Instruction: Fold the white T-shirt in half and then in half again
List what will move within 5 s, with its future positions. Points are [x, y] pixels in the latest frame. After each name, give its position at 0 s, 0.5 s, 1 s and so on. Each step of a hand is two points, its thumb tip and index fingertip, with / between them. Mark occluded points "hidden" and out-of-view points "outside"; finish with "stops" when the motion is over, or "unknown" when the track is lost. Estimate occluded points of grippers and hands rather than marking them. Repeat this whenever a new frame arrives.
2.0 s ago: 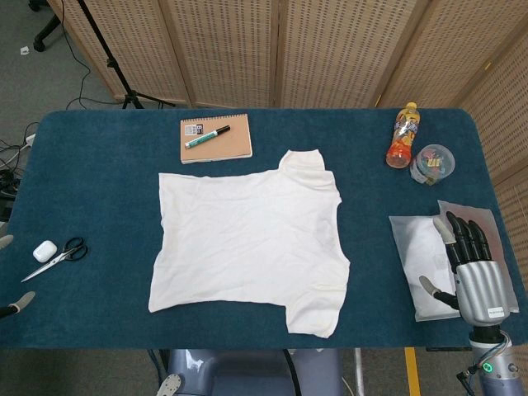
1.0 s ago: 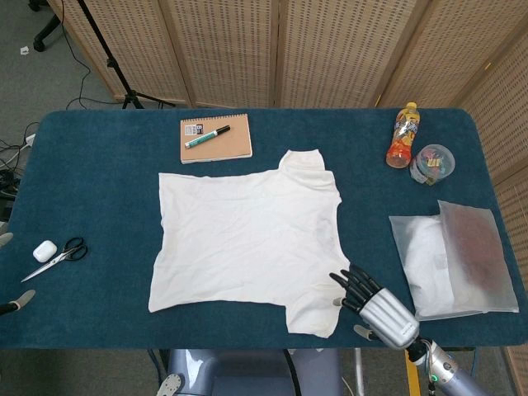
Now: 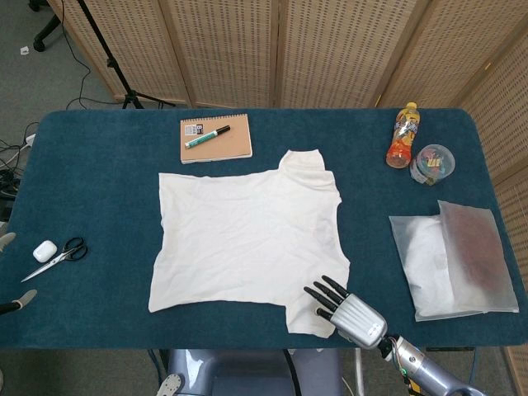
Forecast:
left robot hand: [35, 290]/[15, 234] [36, 290]/[15, 234] [39, 290]/[17, 234] [40, 291]/[19, 234] [89, 304]/[90, 271] [137, 312]/[141, 289] [156, 314]/[159, 295] [158, 309]/[161, 297] [154, 299]/[157, 295] [151, 295]/[156, 293] [147, 305]/[153, 303]
right robot hand: [338, 332]/[316, 314] [327, 329]/[307, 315] [319, 322]/[310, 320] [320, 320]/[313, 318] [321, 318]/[314, 316] [324, 315]/[317, 313] [326, 312]/[319, 309] [327, 310]/[321, 307] [328, 309]/[322, 306] [327, 309]/[321, 307] [325, 320]/[319, 319]

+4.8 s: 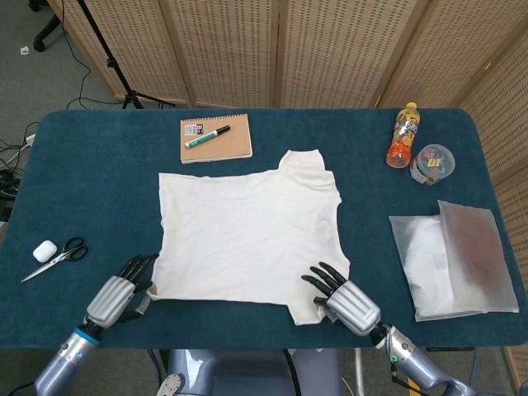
white T-shirt: [253, 238] [251, 252] [250, 272] [249, 285] [248, 267] [250, 257] [251, 251] stops
left robot hand: [149, 295]/[154, 294] [143, 318]/[150, 318] [139, 338]/[146, 337] [137, 343]/[144, 343] [143, 295]/[149, 293] [153, 251]/[158, 247] [152, 232]/[158, 228] [154, 229]/[161, 226] [151, 230]/[156, 226] [149, 233]/[152, 221] [152, 240]/[150, 201]
right robot hand: [326, 310]/[319, 309] [324, 334]/[318, 335] [326, 361]/[320, 362] [329, 369]/[323, 371] [333, 300]/[328, 302] [323, 240]/[317, 242] [331, 214]/[324, 213] [336, 209]/[330, 207] [333, 206]/[327, 204] [329, 203]/[323, 201] [325, 203]/[318, 191]

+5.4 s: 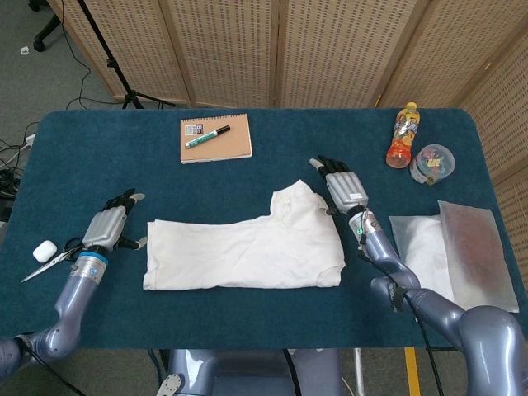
white T-shirt: [250, 247] [250, 247] [250, 247] [250, 247] [250, 247] [250, 247] [250, 247] [250, 247] [244, 245] [215, 239] [165, 229]
left robot hand: [147, 238]/[144, 196] [136, 233]/[134, 188] [129, 237]/[128, 193] [143, 237]/[146, 200] [154, 237]/[158, 208] [156, 239]/[158, 217] [155, 238]/[154, 225] [153, 236]/[152, 228] [143, 231]/[142, 224] [111, 221]/[109, 214] [57, 203]/[55, 196]
right robot hand: [323, 206]/[311, 161] [320, 200]/[316, 146] [365, 247]/[361, 189] [384, 276]/[384, 218] [389, 279]/[391, 220] [389, 279]/[392, 220] [389, 279]/[392, 220] [389, 279]/[392, 219] [388, 279]/[391, 220] [387, 280]/[389, 221] [386, 281]/[387, 223]

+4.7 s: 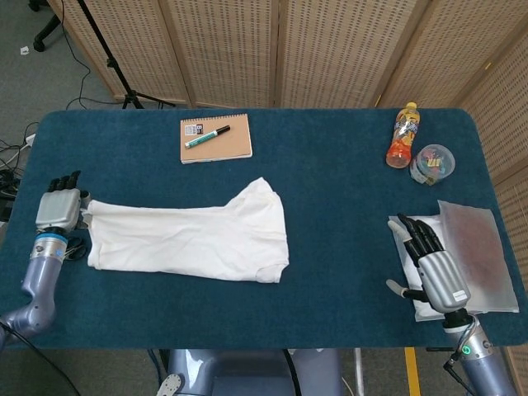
white T-shirt: [196, 236] [153, 226] [158, 225] [179, 228] [190, 230] stops
left robot hand: [91, 215]/[88, 208] [48, 198]/[47, 190] [79, 197]/[78, 189] [148, 203]/[149, 196] [193, 207]/[195, 200] [213, 212]/[215, 204] [216, 219]/[223, 186] [194, 222]/[204, 178] [157, 224]/[164, 192] [168, 224]/[174, 199] [170, 219]/[173, 208]
right robot hand: [387, 280]/[389, 222] [385, 281]/[387, 222] [387, 280]/[390, 220] [391, 278]/[397, 217] [394, 276]/[401, 215] [394, 276]/[400, 215] [394, 276]/[400, 215] [391, 278]/[397, 216] stops

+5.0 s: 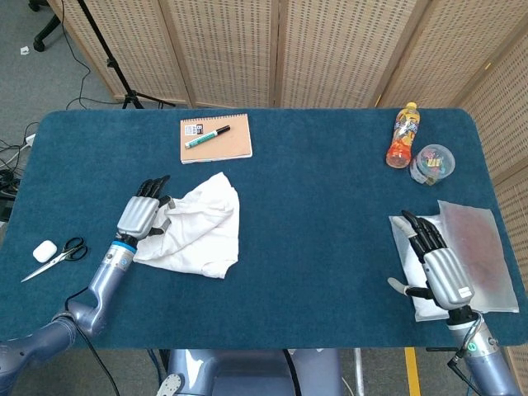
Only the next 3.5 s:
left robot hand: [170, 219]/[173, 208] [166, 219]/[168, 211] [187, 239]/[192, 233] [199, 263]/[214, 236] [195, 250]/[206, 207] [207, 250]/[218, 205] [215, 250]/[225, 204] [212, 245]/[219, 197]

